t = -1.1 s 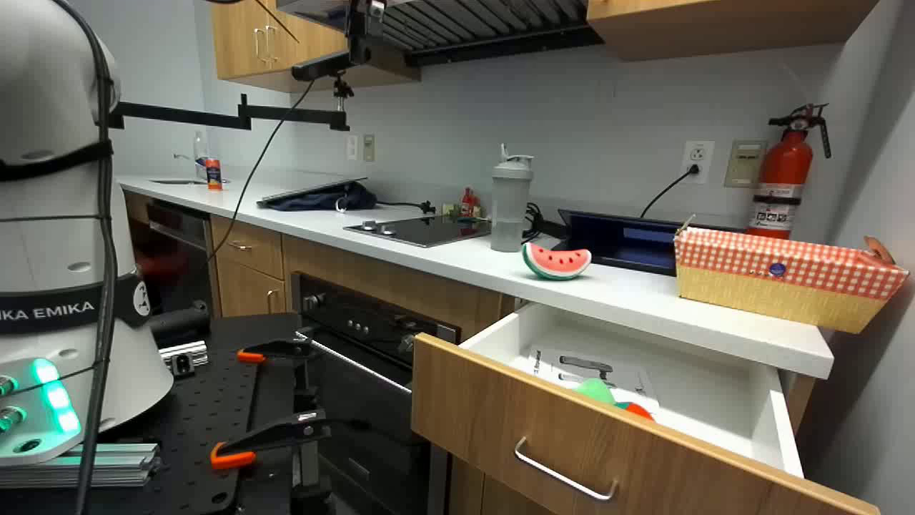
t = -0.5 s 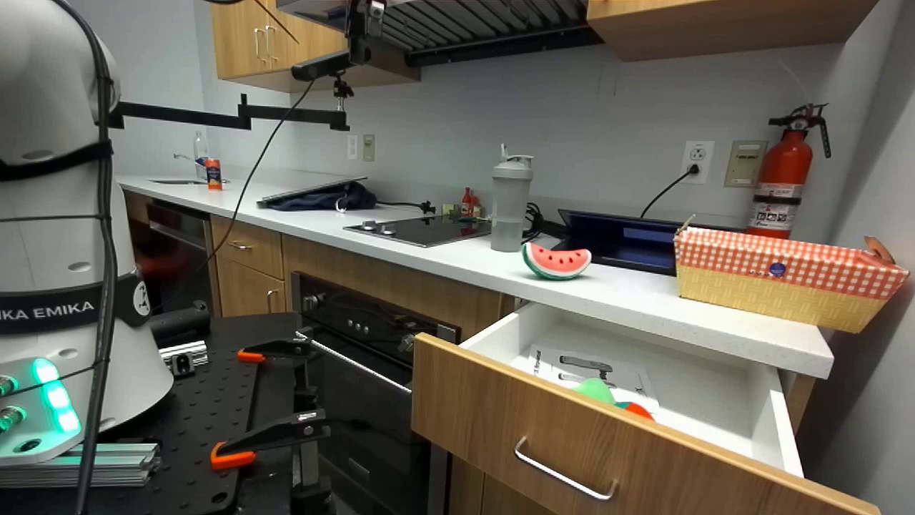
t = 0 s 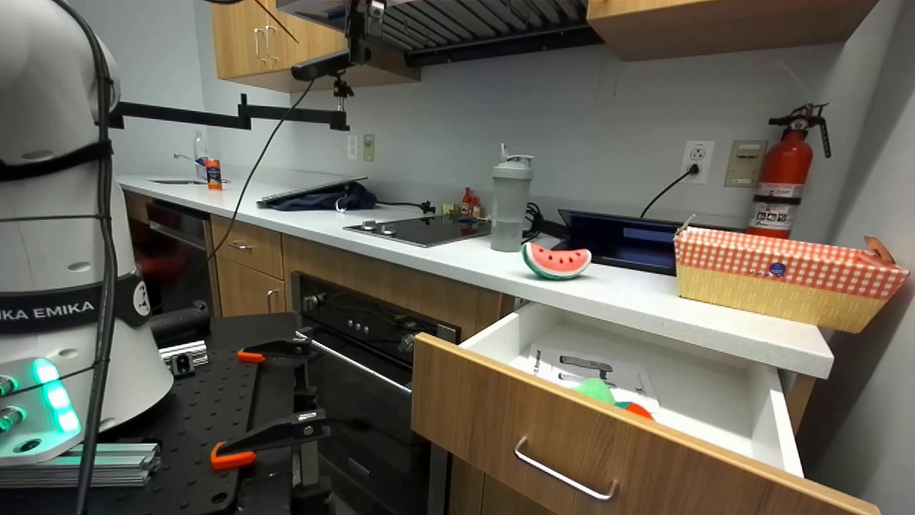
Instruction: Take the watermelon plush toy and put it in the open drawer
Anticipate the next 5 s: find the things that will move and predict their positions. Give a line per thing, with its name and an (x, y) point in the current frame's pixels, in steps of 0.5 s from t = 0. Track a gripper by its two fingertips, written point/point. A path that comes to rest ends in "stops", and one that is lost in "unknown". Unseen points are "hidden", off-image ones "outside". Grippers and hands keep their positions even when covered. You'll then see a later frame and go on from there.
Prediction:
gripper: (375, 36)/(359, 61) (376, 37)/(360, 62) (385, 55)/(368, 77) (412, 87)/(388, 105) (442, 127)/(412, 136) (472, 161)/(440, 165) (501, 179)/(468, 179) (520, 192)/(488, 189) (531, 215)/(501, 209) (545, 232)/(516, 224) (564, 248)/(535, 240)

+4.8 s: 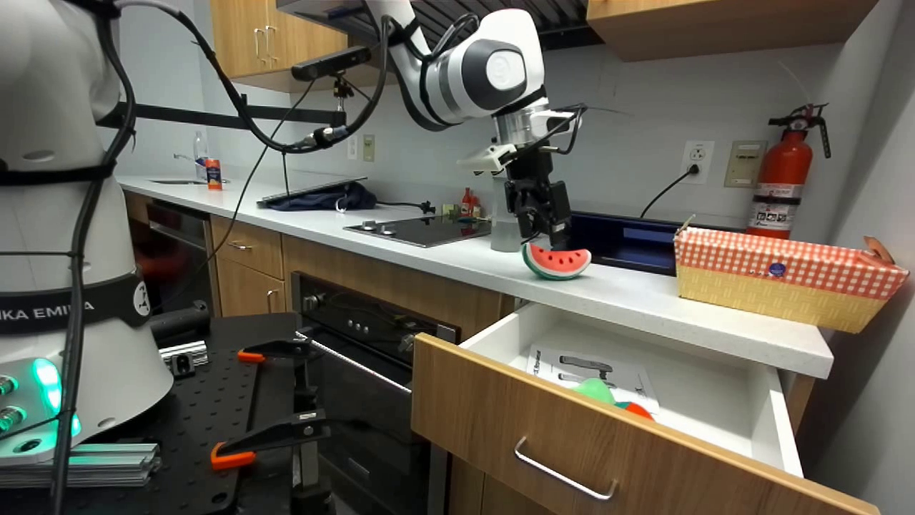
watermelon slice plush toy: (556, 262) (556, 262) (566, 264) (572, 266) (575, 274) (562, 287) (538, 301) (523, 309) hidden hidden hidden
gripper: (555, 242)/(527, 234) (571, 256)/(545, 248) (571, 262)/(563, 259) (569, 261)/(568, 261) (575, 272)/(574, 272) (566, 286)/(564, 285) (537, 292)/(536, 291) (536, 295)/(518, 289) (541, 290)/(509, 281) (556, 278)/(522, 270) (555, 280)/(521, 272)

